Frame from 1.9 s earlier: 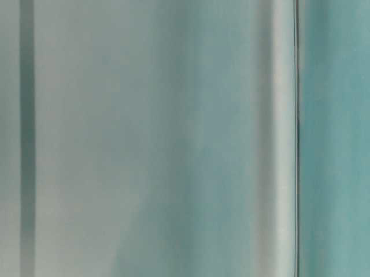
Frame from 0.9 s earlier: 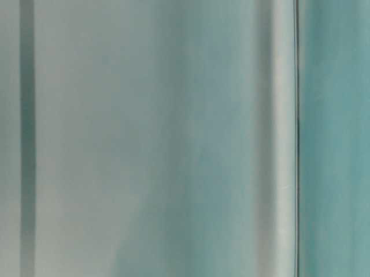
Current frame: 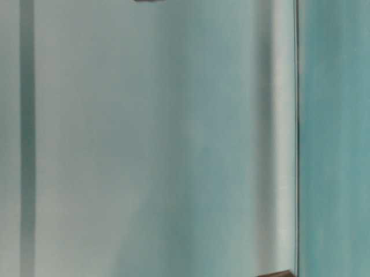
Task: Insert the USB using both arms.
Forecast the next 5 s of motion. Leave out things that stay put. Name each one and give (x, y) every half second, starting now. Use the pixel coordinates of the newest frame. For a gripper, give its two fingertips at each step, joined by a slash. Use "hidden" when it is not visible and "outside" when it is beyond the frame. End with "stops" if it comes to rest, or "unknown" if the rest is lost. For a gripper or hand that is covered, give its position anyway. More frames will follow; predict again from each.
left gripper: (292, 273)/(315, 276) (317, 254)/(341, 272) (323, 250)/(347, 271) (328, 252)/(351, 273) (344, 250)/(361, 272) (359, 248)/(369, 271) outside outside outside outside outside

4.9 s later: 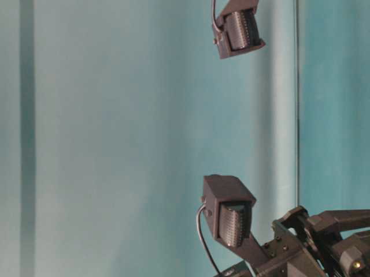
USB plug with thin black cable: hidden hidden hidden (238, 13) (235, 9) (227, 10) (214, 12) (211, 29) (212, 53) (214, 74) (218, 93)
USB socket with thick black cable: hidden hidden hidden (258, 257) (224, 238) (206, 218) (211, 205) (208, 183) (207, 159) (213, 146) (218, 138)
left gripper: outside outside outside (252, 249)/(260, 242) (214, 228)/(232, 227) (194, 207)/(218, 209) (199, 193)/(224, 197) (197, 173)/(221, 177) (196, 149)/(220, 152) (201, 135)/(225, 138) (207, 128)/(230, 131)
right gripper: outside outside outside (235, 8)/(246, 3) (230, 5)/(242, 2) (221, 9)/(234, 4) (209, 13)/(222, 6) (205, 30)/(219, 23) (205, 54)/(220, 48) (207, 75)/(222, 69) (211, 93)/(226, 87)

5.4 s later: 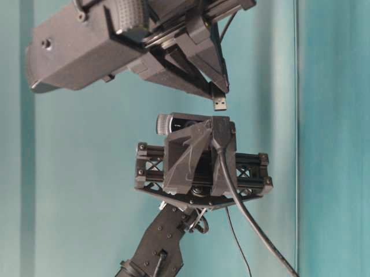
USB plug with thin black cable: (219, 96) (223, 98) (228, 99) (229, 99) (229, 99) (228, 98) (223, 93) (256, 91) (313, 68) hidden hidden
USB socket with thick black cable: (221, 134) (226, 132) (230, 129) (232, 126) (233, 123) (232, 120) (227, 119) (262, 122) (324, 102) hidden hidden
left gripper: (210, 123)/(232, 127) (215, 121)/(237, 125) (219, 119)/(241, 122) (221, 115)/(242, 119) (222, 112)/(243, 116) (222, 109)/(242, 113) (216, 108)/(237, 112) (255, 112)/(268, 114) (322, 93)/(324, 91) (362, 91)/(361, 88) outside
right gripper: (212, 97)/(227, 91) (217, 99)/(232, 93) (222, 100)/(237, 95) (223, 101)/(238, 96) (223, 102)/(238, 98) (221, 102)/(240, 97) (215, 97)/(249, 89) (167, 76)/(188, 71) (128, 37)/(135, 34) (137, 12)/(144, 9) (147, 7)/(155, 4)

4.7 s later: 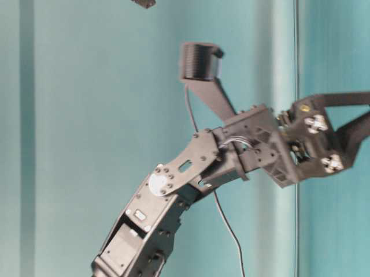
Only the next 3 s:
left gripper: (369, 99)/(369, 96) outside outside (319, 130)/(313, 127) (203, 185)/(199, 182) (179, 240)/(173, 238) outside
right gripper: (147, 8)/(154, 4) (147, 7)/(155, 3) (147, 9)/(155, 5) (154, 10)/(162, 5) (168, 11)/(176, 6) outside outside

